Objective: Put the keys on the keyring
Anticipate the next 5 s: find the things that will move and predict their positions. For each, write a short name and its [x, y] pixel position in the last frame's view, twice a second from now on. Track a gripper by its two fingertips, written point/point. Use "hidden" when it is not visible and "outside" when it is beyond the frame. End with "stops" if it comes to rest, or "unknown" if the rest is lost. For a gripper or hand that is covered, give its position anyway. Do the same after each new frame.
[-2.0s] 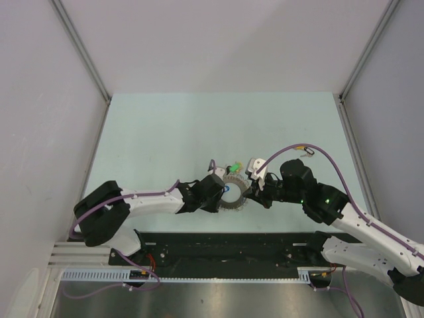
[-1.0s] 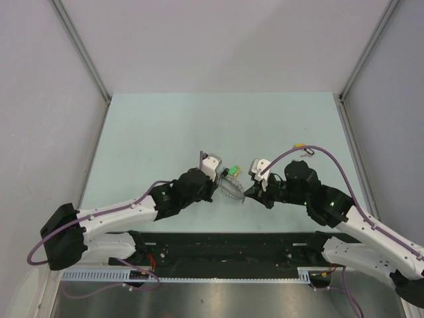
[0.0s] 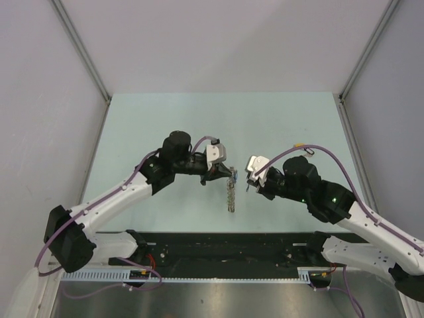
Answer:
metal disc keyring with wire loops: [231, 189] [229, 196] [232, 201] [234, 207] [234, 206] [225, 200] [190, 182] [190, 174] [185, 176] stops
key with blue tag: [248, 187] [245, 188] [241, 192] [238, 194] [239, 195] [241, 198] [247, 209] [234, 200] [231, 196] stops
robot's left gripper: [231, 174]/[231, 174] [231, 185]/[231, 185] [234, 191]/[234, 191] [234, 195]/[234, 195] [235, 193]/[235, 193] [230, 188]/[230, 188] [188, 168]/[188, 168] [179, 162]/[179, 162] stops
robot's right gripper: [248, 181]/[248, 181] [245, 182]/[245, 182] [241, 185]/[241, 185] [240, 187]/[240, 187] [238, 189]/[238, 189] [241, 191]/[241, 191] [248, 202]/[248, 202] [232, 194]/[232, 194] [224, 189]/[225, 188] [224, 187]/[227, 183] [227, 185]/[230, 182]

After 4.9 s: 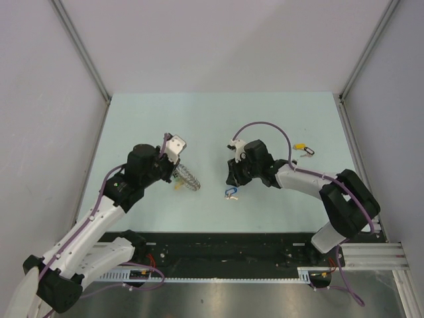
metal disc keyring with wire loops: [186, 177] [187, 174] [187, 176] [186, 177] [185, 177] [185, 177] [194, 180] [211, 177] [215, 187] [218, 192] [217, 194]
key with blue tag: [231, 194] [231, 194] [231, 194] [231, 194] [231, 194] [232, 193] [231, 178] [233, 169] [229, 174] [228, 179] [223, 181]
robot's left gripper: [178, 162]/[178, 162] [178, 162]/[178, 162] [178, 162]/[178, 162] [177, 162]/[177, 162] [177, 162]/[177, 162] [177, 162]/[177, 162] [185, 165]/[185, 165] [205, 160]/[205, 160] [216, 172]/[216, 172] [219, 179]/[219, 179] [218, 180]/[218, 180]
robot's right gripper: [227, 182]/[231, 180] [225, 187]/[228, 185] [224, 189]/[228, 186] [225, 189]/[227, 187] [225, 191]/[226, 190] [226, 188]/[226, 188] [231, 172]/[231, 172] [235, 162]/[235, 162] [230, 165]/[230, 165] [228, 170]/[228, 170] [223, 175]/[223, 175]

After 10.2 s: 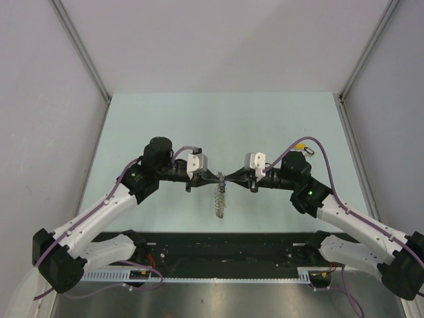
key with blue tag: [225, 183] [224, 183] [224, 183] [223, 184] [223, 184] [223, 184] [224, 185] [224, 187] [223, 188] stops
robot's right gripper: [225, 177]/[225, 177] [225, 177]/[225, 177] [224, 178]/[224, 178] [224, 178]/[224, 178] [224, 179]/[224, 179] [224, 179]/[224, 179] [225, 179]/[225, 179] [225, 182]/[225, 182] [223, 185]/[223, 185] stops

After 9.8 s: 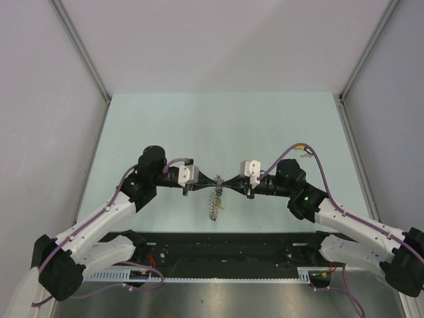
metal disc keyring with wire loops: [215, 198] [215, 199] [217, 197] [224, 190] [230, 189] [232, 195] [230, 198] stops
key with blue tag: [220, 190] [219, 189] [221, 186] [227, 180] [228, 177] [224, 180] [223, 190] [223, 195] stops
robot's left gripper: [218, 184]/[218, 184] [218, 186]/[218, 186] [219, 184]/[219, 184] [224, 177]/[224, 177] [231, 169]/[231, 169] [216, 194]/[216, 194] [214, 204]/[214, 204] stops
robot's right gripper: [222, 184]/[222, 184] [221, 184]/[221, 184] [220, 185]/[220, 185] [225, 176]/[225, 176] [233, 167]/[233, 167] [232, 177]/[232, 177] [232, 180]/[232, 180] [234, 181]/[234, 181] stops

